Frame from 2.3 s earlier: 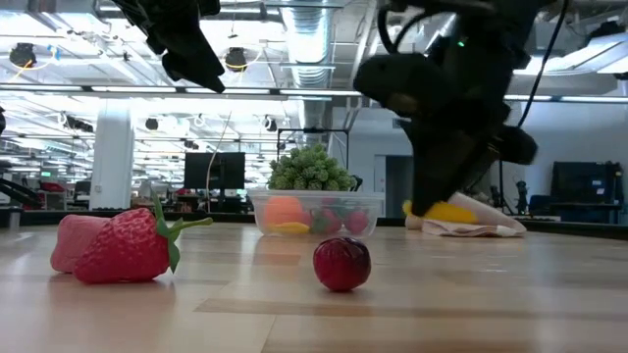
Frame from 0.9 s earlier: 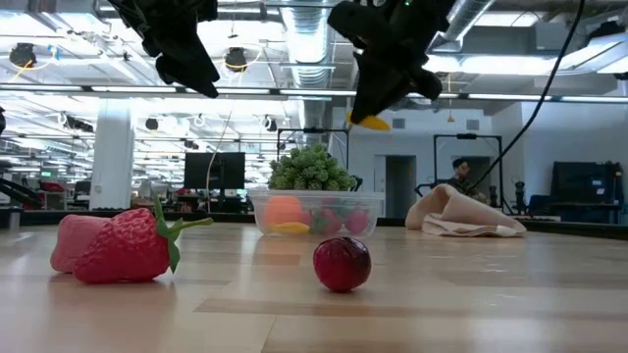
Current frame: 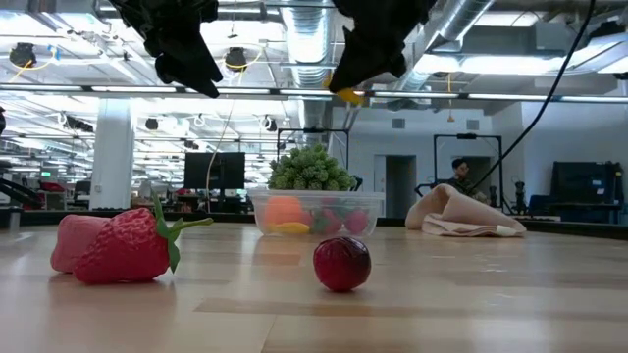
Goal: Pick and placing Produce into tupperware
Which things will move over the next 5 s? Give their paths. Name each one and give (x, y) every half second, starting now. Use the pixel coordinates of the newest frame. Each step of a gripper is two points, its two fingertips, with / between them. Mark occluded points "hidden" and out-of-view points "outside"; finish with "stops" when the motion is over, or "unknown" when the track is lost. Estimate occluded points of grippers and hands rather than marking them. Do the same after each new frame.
yellow toy fruit wedge: (343, 92) (343, 126) (350, 151) (351, 165) (341, 191) (347, 200) (351, 216) stops
robot's left gripper: (217, 96)/(219, 81) (217, 94)/(220, 78) (221, 90)/(225, 74) (221, 90)/(226, 74) (217, 93)/(221, 78) (217, 93)/(222, 79) (216, 90)/(216, 72) (214, 40)/(192, 2) (131, 69)/(68, 10) (82, 146)/outside (119, 231)/(24, 204)
robot's right gripper: (333, 91)/(333, 92) (335, 126)/(336, 126) (340, 148)/(340, 149) (339, 164)/(340, 164) (331, 189)/(332, 189) (330, 188)/(335, 191) (340, 90)/(347, 102) (425, 13)/(422, 35) (605, 17)/(585, 42) outside outside

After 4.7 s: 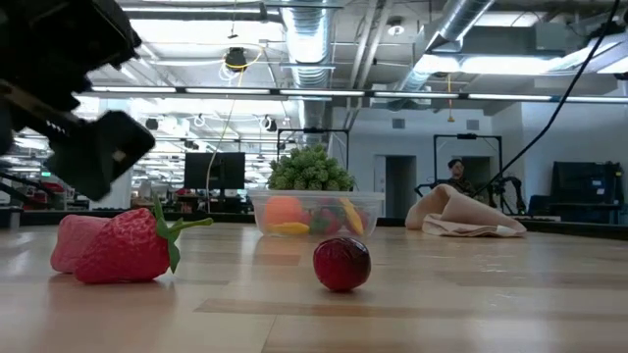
pink toy strawberry: (86, 244) (86, 244) (85, 244) (107, 230) (165, 195) (222, 160) (254, 155) (280, 157) (275, 191) (272, 219) (272, 219)
robot's left gripper: (101, 189)/(3, 149) (131, 245)/(39, 223) (120, 255)/(71, 245) (116, 255)/(83, 246) (206, 196)/(195, 187) (234, 166)/(230, 162) (274, 134)/(277, 129) (284, 160)/(288, 157) (284, 167)/(287, 165) (284, 167)/(288, 164) (297, 152)/(303, 142)
robot's right gripper: outside outside outside outside outside outside/(622, 45) outside/(617, 67) (607, 63)/(597, 75) (599, 65)/(590, 76) (588, 65)/(581, 77) (580, 55)/(575, 70)

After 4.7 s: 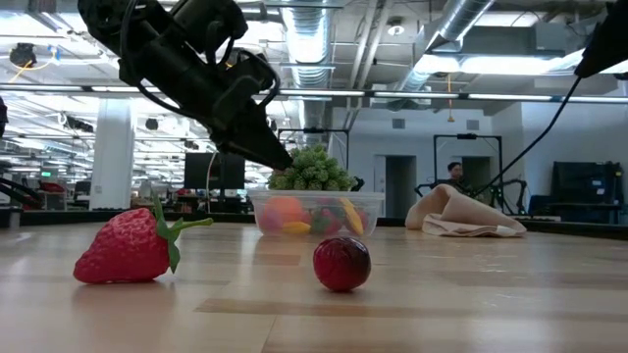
yellow toy fruit wedge: (351, 216) (351, 216) (350, 213) (348, 209) (341, 212) (332, 220) (322, 229) stops
robot's left gripper: (284, 166)/(289, 163) (284, 169)/(291, 159) (263, 190)/(268, 182) (260, 193)/(263, 186) (252, 199)/(255, 194) (273, 178)/(276, 171) (269, 100)/(264, 85) (202, 45)/(194, 29) (172, 38)/(164, 22) (170, 40)/(162, 25) (176, 39)/(168, 23)
robot's right gripper: (589, 58)/(582, 71) (592, 29)/(583, 50) outside outside outside outside outside outside outside outside outside

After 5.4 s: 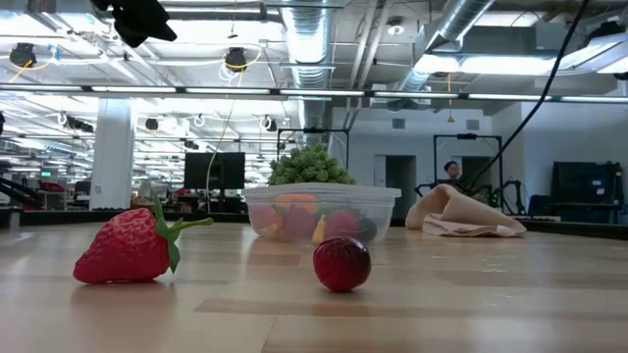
tan toy potato: hidden hidden hidden hidden hidden hidden hidden hidden (595, 139) (507, 47) (421, 18)
robot's right gripper: outside outside outside outside outside outside outside outside outside (485, 35)/(512, 84) outside/(413, 27)

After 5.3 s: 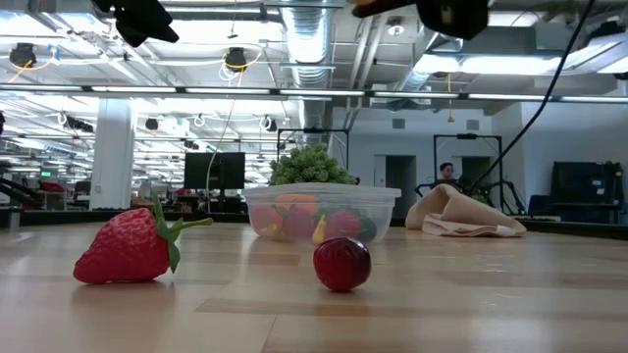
tan toy potato: (369, 0) (337, 32) (332, 75) (327, 118) (322, 161) (322, 180) (320, 208) stops
robot's left gripper: (177, 40)/(171, 25) (187, 29)/(181, 12) (191, 26)/(187, 10) (191, 26)/(187, 10) (197, 32)/(193, 17) (198, 33)/(193, 18) (198, 33)/(193, 18) (198, 37)/(195, 22) (205, 52)/(202, 35) (225, 75)/(219, 55) (219, 88)/(216, 68)
robot's right gripper: outside/(358, 11) (321, 32)/(340, 59) (324, 81)/(343, 94) (307, 142)/(328, 150) (311, 171)/(333, 176) (309, 174)/(333, 178) (308, 170)/(334, 176) (316, 65)/(333, 79) (401, 14)/(404, 28) outside/(472, 8) (572, 40)/(561, 62)

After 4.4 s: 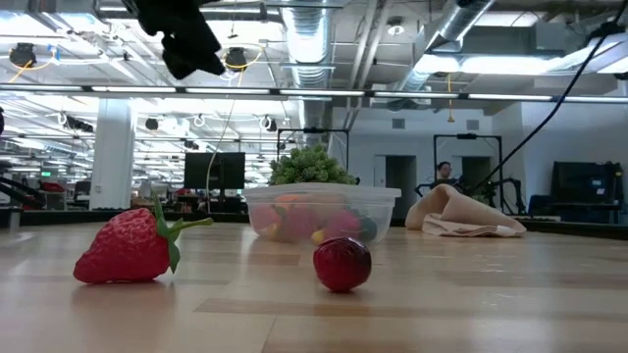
robot's left gripper: (221, 70)/(215, 51) (217, 84)/(211, 63) (183, 109)/(180, 82) (126, 110)/(99, 64) (100, 147)/(75, 120) (83, 261)/(39, 247) (133, 256)/(117, 235) (156, 257)/(151, 235) (158, 258)/(152, 239) (153, 260)/(147, 248) (148, 257)/(141, 245)
robot's right gripper: outside/(458, 4) (552, 30)/(543, 50) outside outside outside outside outside outside outside outside outside

